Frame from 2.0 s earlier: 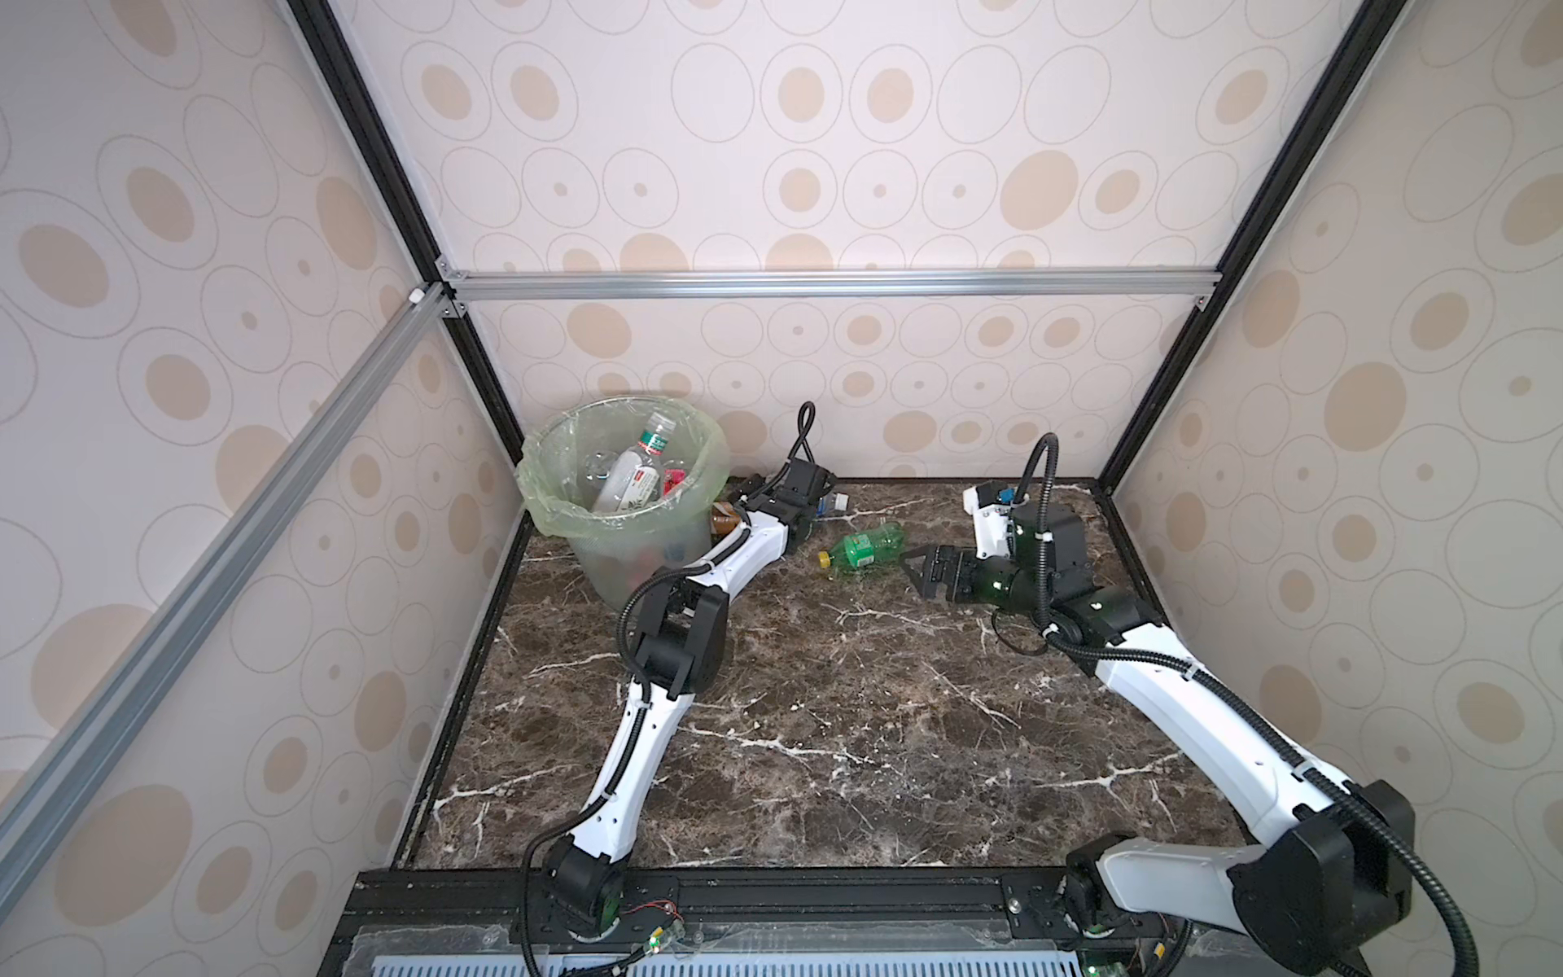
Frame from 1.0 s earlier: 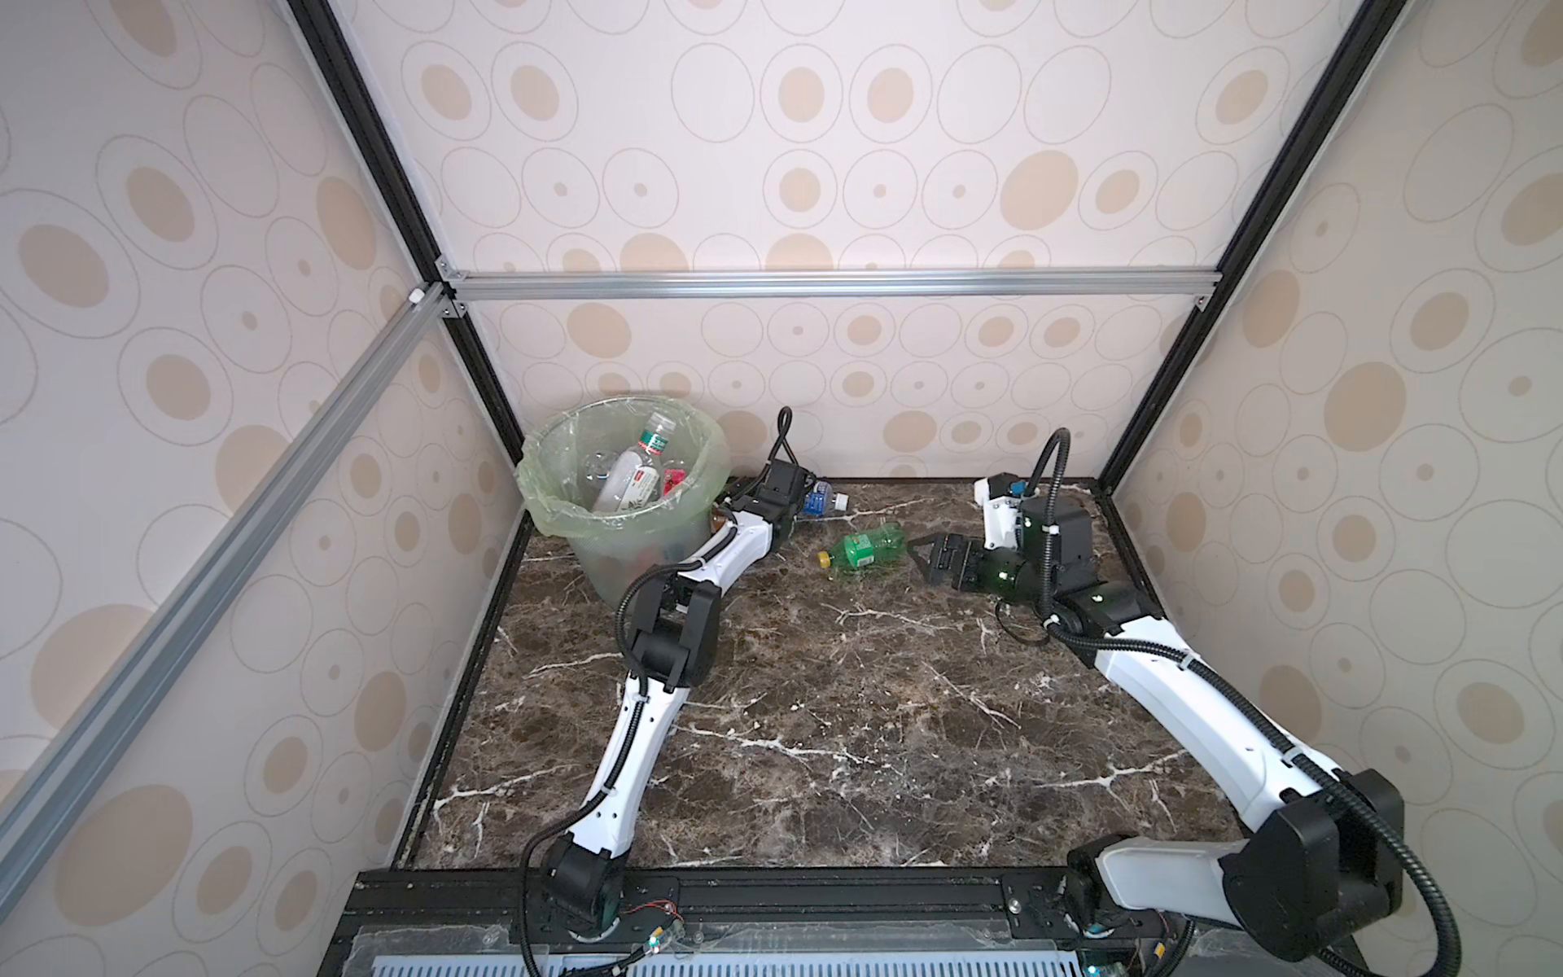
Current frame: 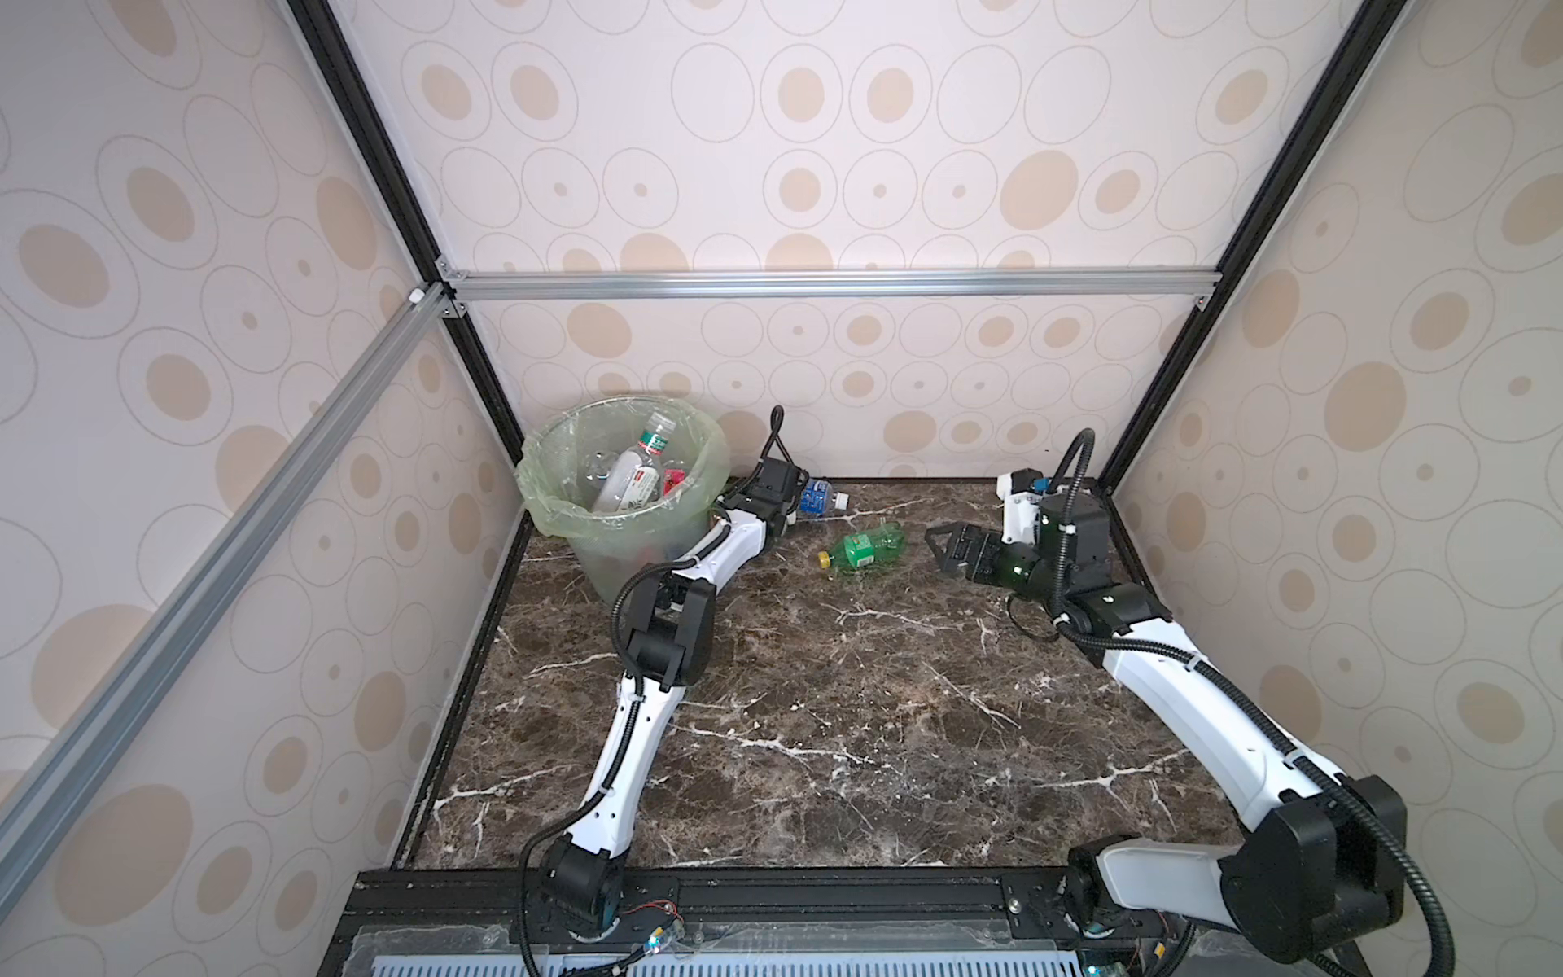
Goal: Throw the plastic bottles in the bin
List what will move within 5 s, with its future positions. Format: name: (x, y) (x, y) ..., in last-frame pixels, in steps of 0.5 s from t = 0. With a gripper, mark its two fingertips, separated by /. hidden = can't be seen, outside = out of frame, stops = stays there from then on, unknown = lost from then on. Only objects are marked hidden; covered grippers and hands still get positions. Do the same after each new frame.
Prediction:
brown bottle with cream cap: (740, 508) hidden hidden hidden hidden hidden hidden (696, 304) (606, 369) hidden (584, 474)
robot's left gripper: (731, 502)/(759, 536) (738, 514)/(765, 548) (740, 513)/(767, 547) (737, 515)/(759, 539) (742, 527)/(761, 546) (765, 544)/(785, 561) (762, 437)/(792, 452) (672, 345)/(712, 354) (576, 381)/(629, 379) (594, 381)/(672, 381) (717, 413)/(781, 416)
robot's right gripper: (929, 533)/(976, 540) (929, 532)/(976, 540) (933, 534)/(979, 543) (935, 533)/(981, 543) (935, 537)/(981, 547) (939, 540)/(984, 549) (930, 530)/(975, 535) (847, 498)/(898, 481) (839, 505)/(890, 489) (836, 506)/(888, 491) (850, 499)/(893, 489)

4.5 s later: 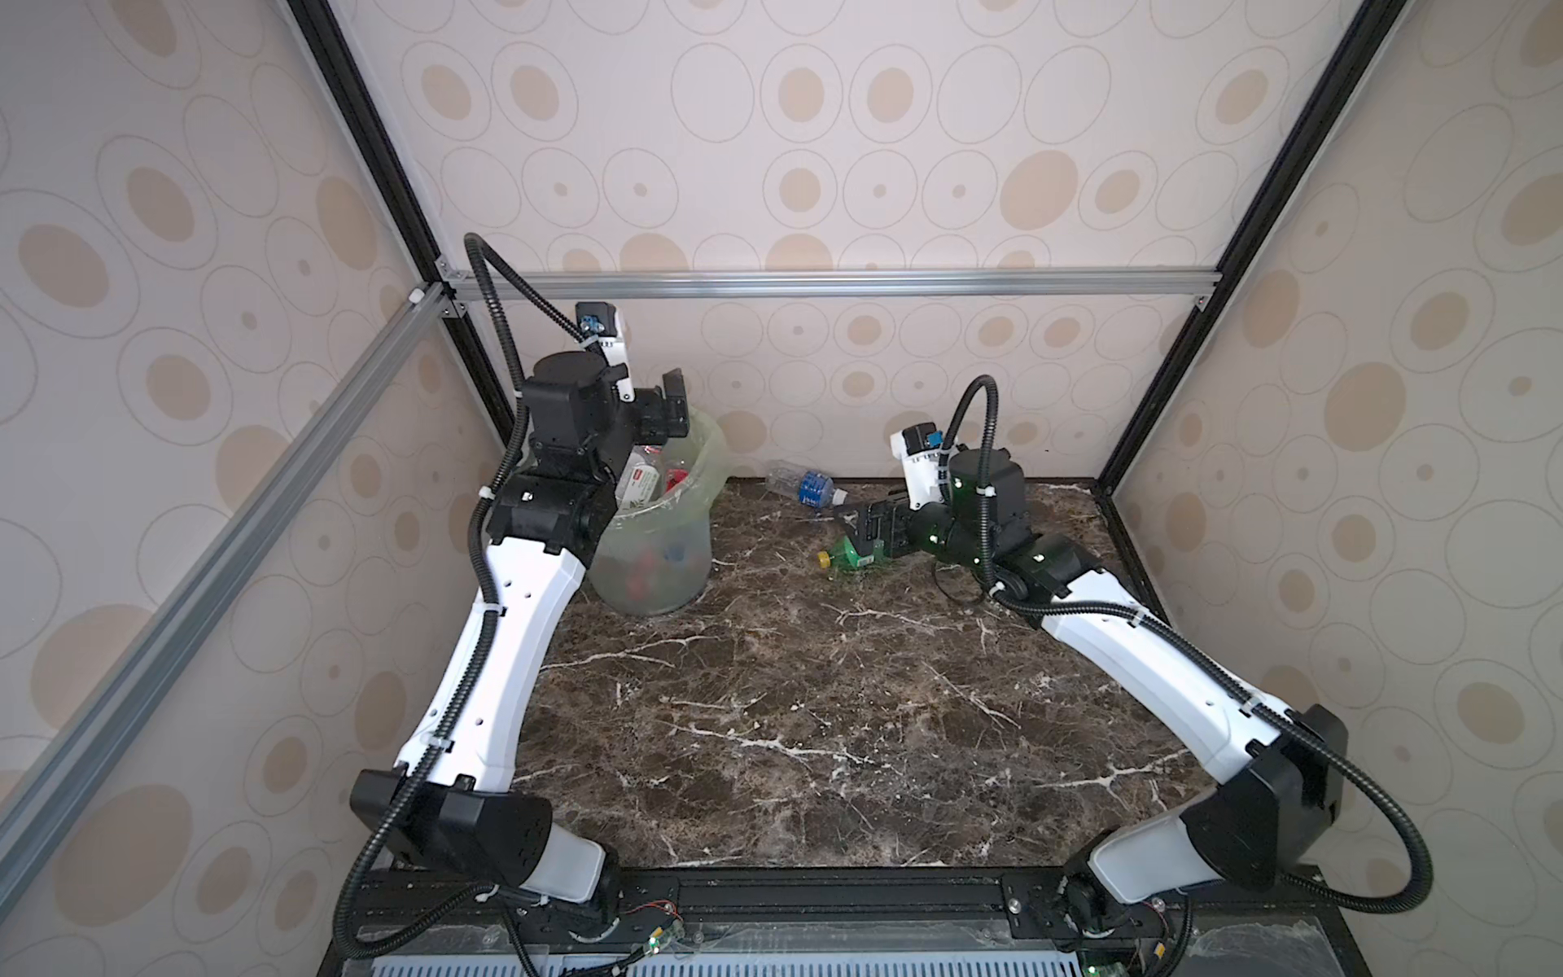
robot's left gripper: (596, 375)/(675, 375) (728, 419)/(791, 422) (787, 465)/(840, 462) (800, 487)/(850, 480) (805, 477)/(854, 470) stops
robot's right gripper: (836, 507)/(888, 492) (849, 499)/(891, 488) (850, 491)/(881, 487) (836, 482)/(866, 485) (822, 481)/(850, 488) (802, 493)/(830, 499) (804, 499)/(827, 504) (809, 504)/(827, 508) (814, 503)/(828, 505) (818, 503)/(826, 504) (827, 489)/(836, 490)

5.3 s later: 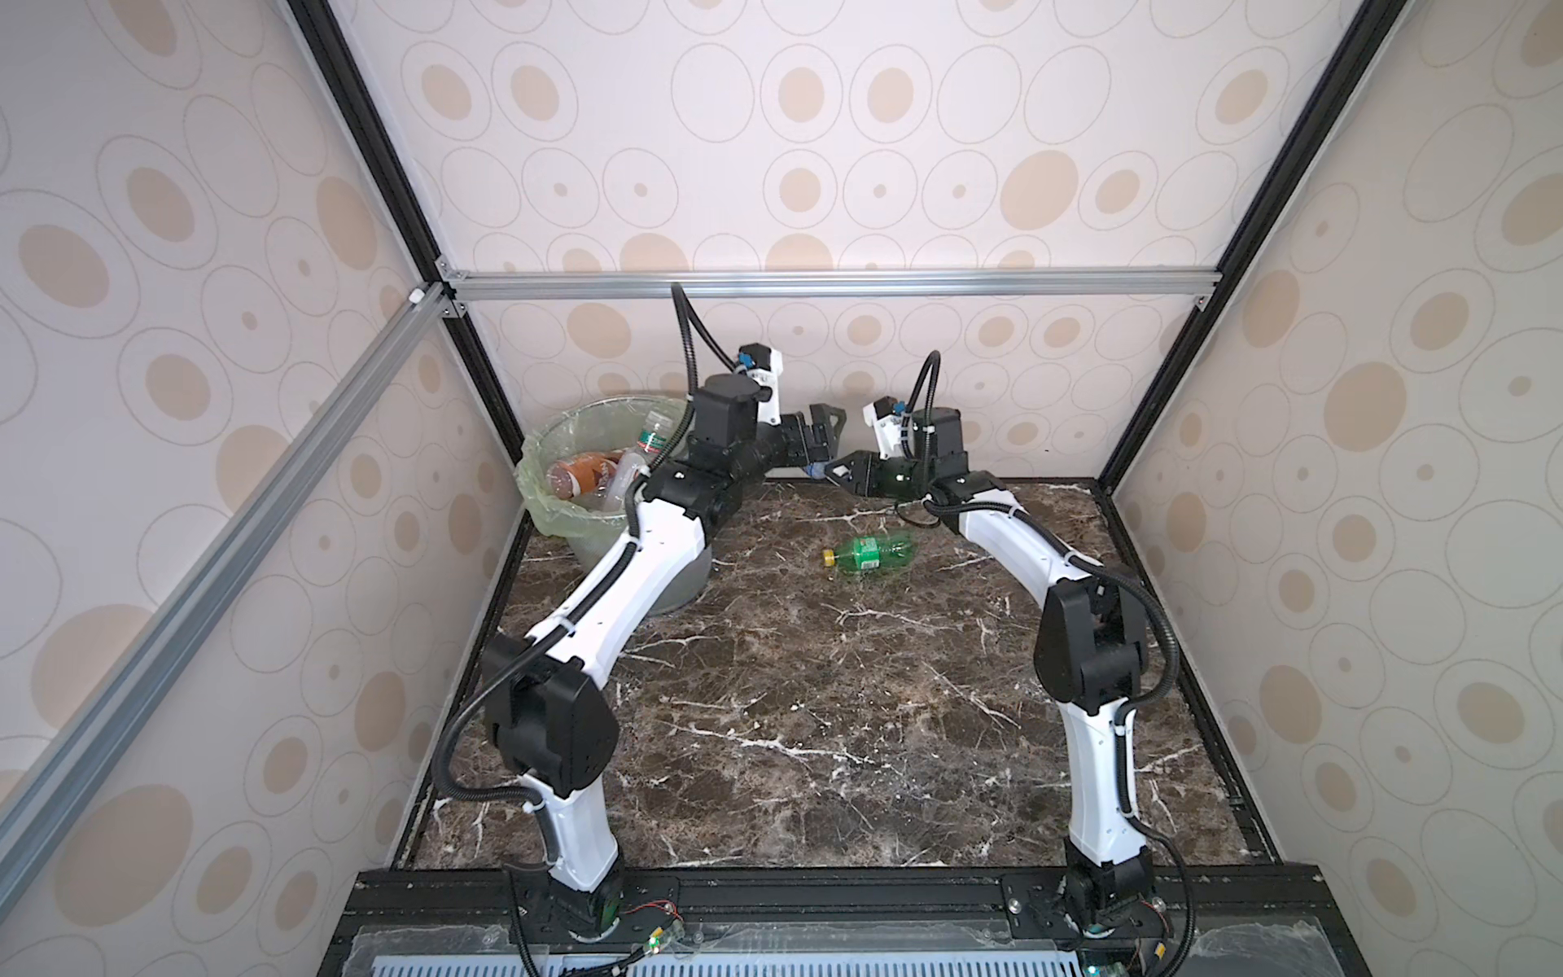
clear bottle with blue label: (804, 454) (740, 396) (681, 355) (650, 392) (658, 482) stops
green bottle with yellow cap: (869, 554) (869, 554) (869, 554) (869, 554) (869, 554) (869, 554) (870, 554) (871, 554) (872, 554) (874, 585) (872, 617)
robot's left gripper: (786, 420)/(844, 416) (570, 361)/(637, 341) (513, 395)/(574, 364) (518, 404)/(576, 374) (526, 413)/(582, 383) (657, 402)/(717, 392) (821, 490)/(877, 493) (840, 530)/(891, 522) (819, 577)/(865, 560) (812, 584)/(857, 565) (794, 630)/(839, 610)
robot's right gripper: (829, 467)/(839, 467) (755, 440)/(769, 434) (719, 378)/(736, 369) (661, 424)/(693, 406) (670, 405)/(726, 373) (810, 423)/(872, 410) (924, 485)/(980, 490) (884, 506)/(927, 512) (867, 510)/(906, 517) (859, 539)/(898, 546) (867, 552)/(908, 559)

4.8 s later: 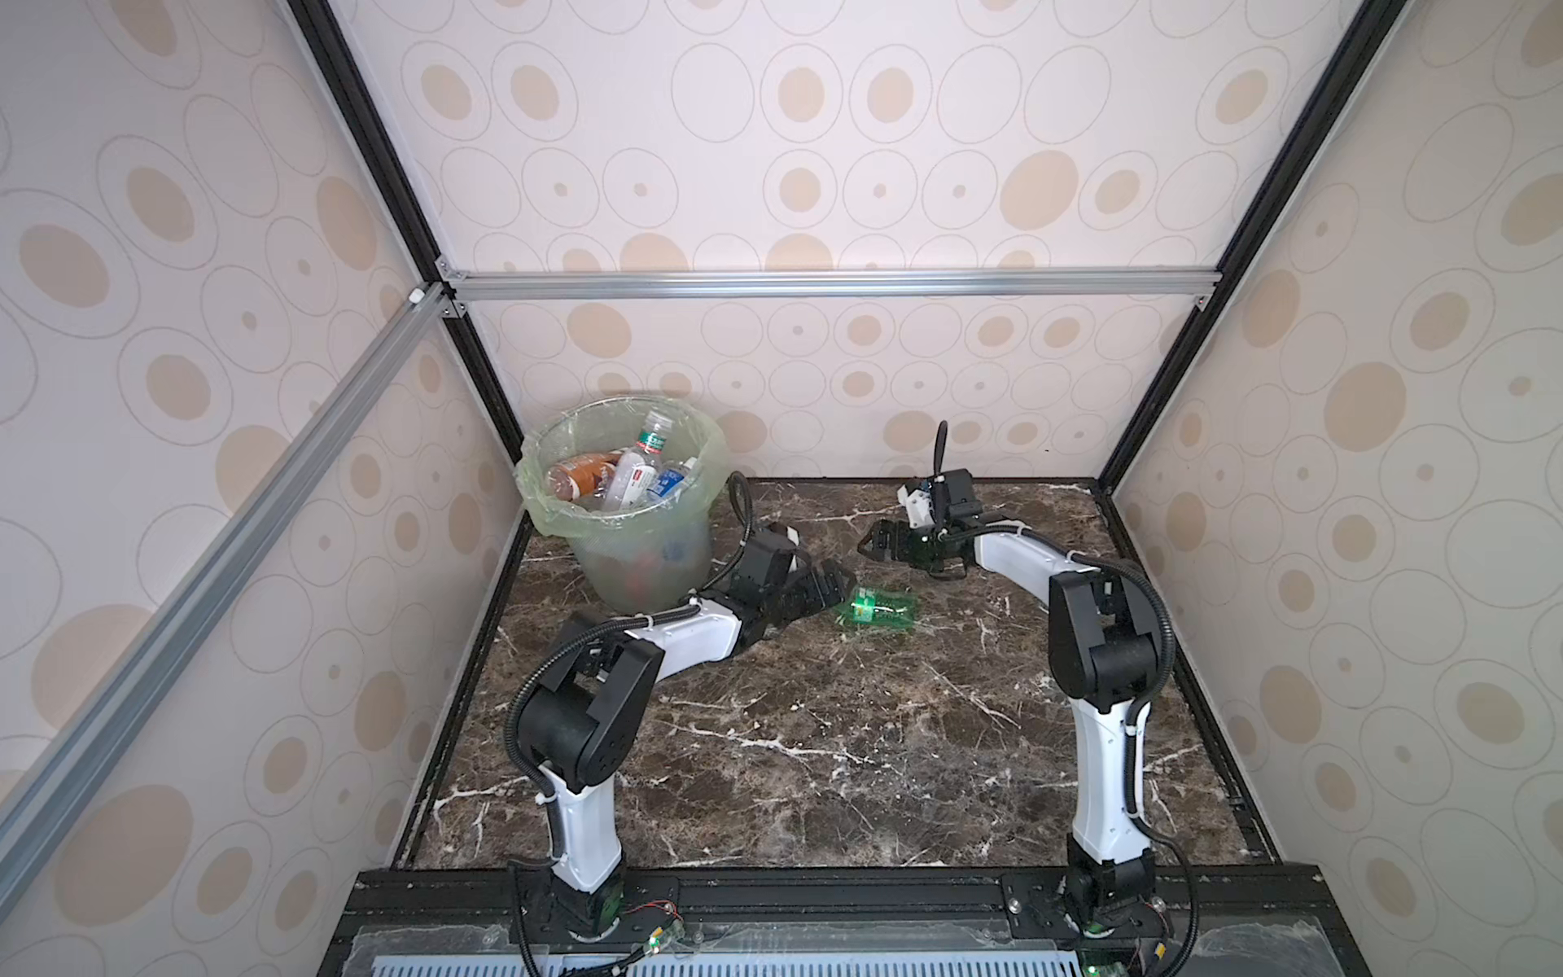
green bottle with yellow cap: (874, 608) (869, 630) (861, 627) (855, 622) (845, 607) (837, 603) (835, 600) (835, 581) (777, 518) (636, 469) (610, 469)
robot's left gripper: (809, 598)/(853, 578) (790, 611)/(835, 591) (769, 616)/(813, 595) (768, 622)/(810, 599) (779, 620)/(814, 594) (790, 583)/(817, 558) (807, 568)/(825, 552) (817, 542)/(828, 535) (751, 404)/(768, 398) (533, 337)/(559, 322) (548, 384)/(606, 356)
robot's right gripper: (861, 544)/(901, 552) (859, 588)/(902, 582) (855, 636)/(894, 608) (856, 648)/(878, 630) (840, 626)/(861, 611) (830, 631)/(849, 616) (824, 629)/(842, 614) (819, 624)/(856, 595) (847, 590)/(895, 556) (839, 601)/(886, 569) (841, 601)/(890, 573)

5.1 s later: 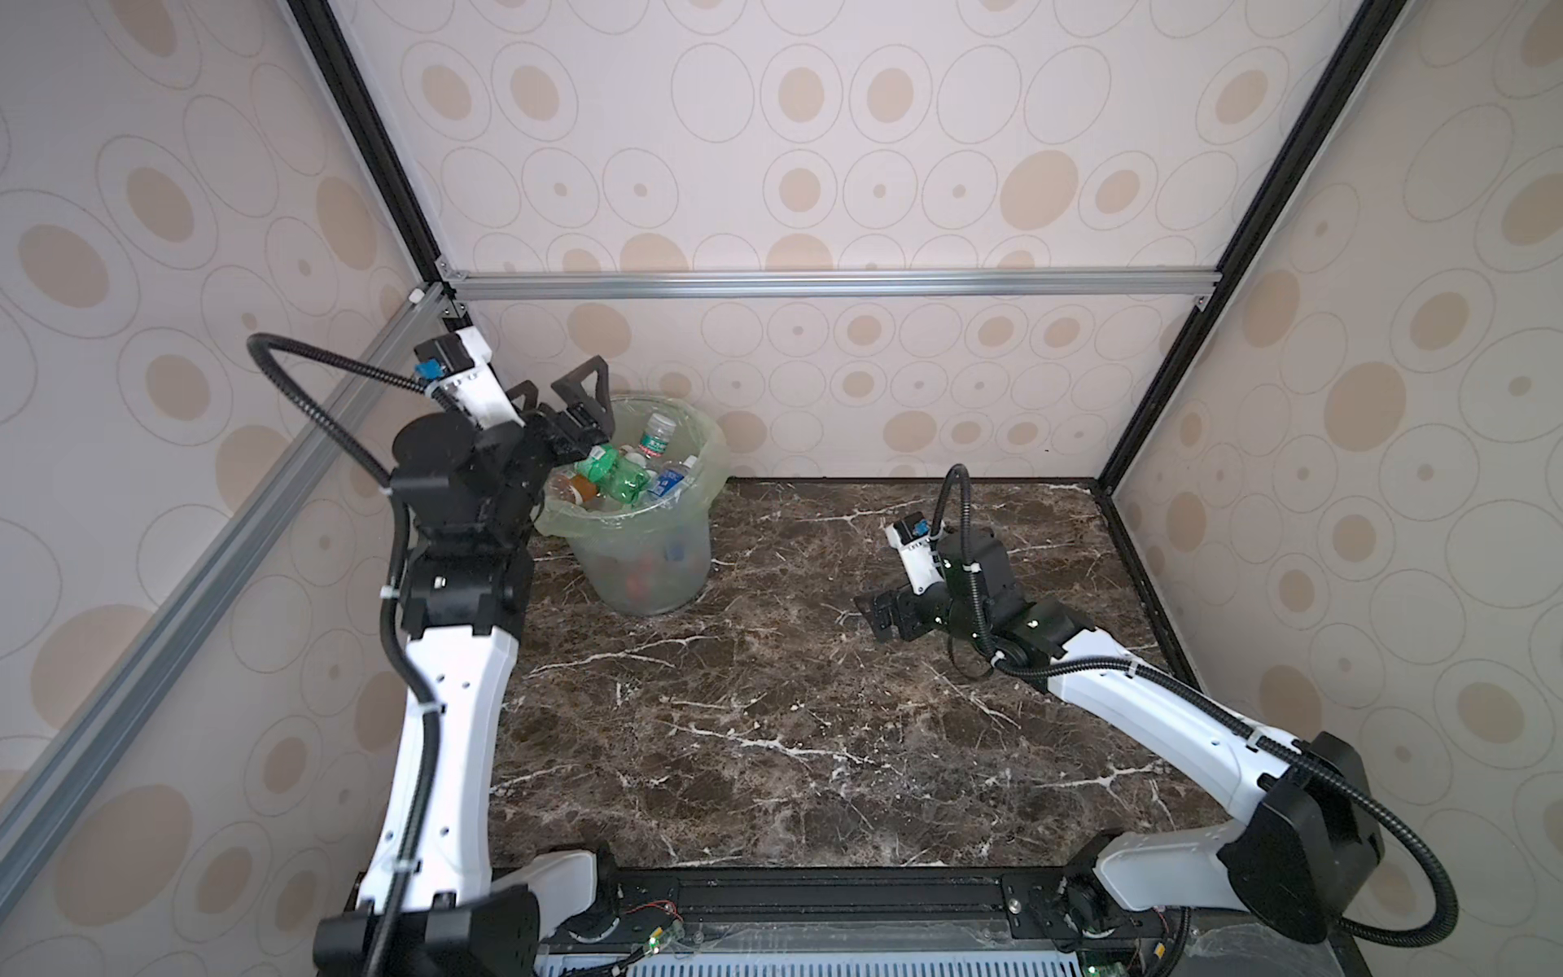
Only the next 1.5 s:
robot's left gripper: (534, 386)/(599, 364) (550, 625)/(613, 600) (557, 645)/(621, 627) (583, 608)/(646, 602)
robot's right gripper: (856, 597)/(909, 571) (1016, 603)/(1085, 611) (1015, 617)/(1080, 622) (1019, 620)/(1081, 628)

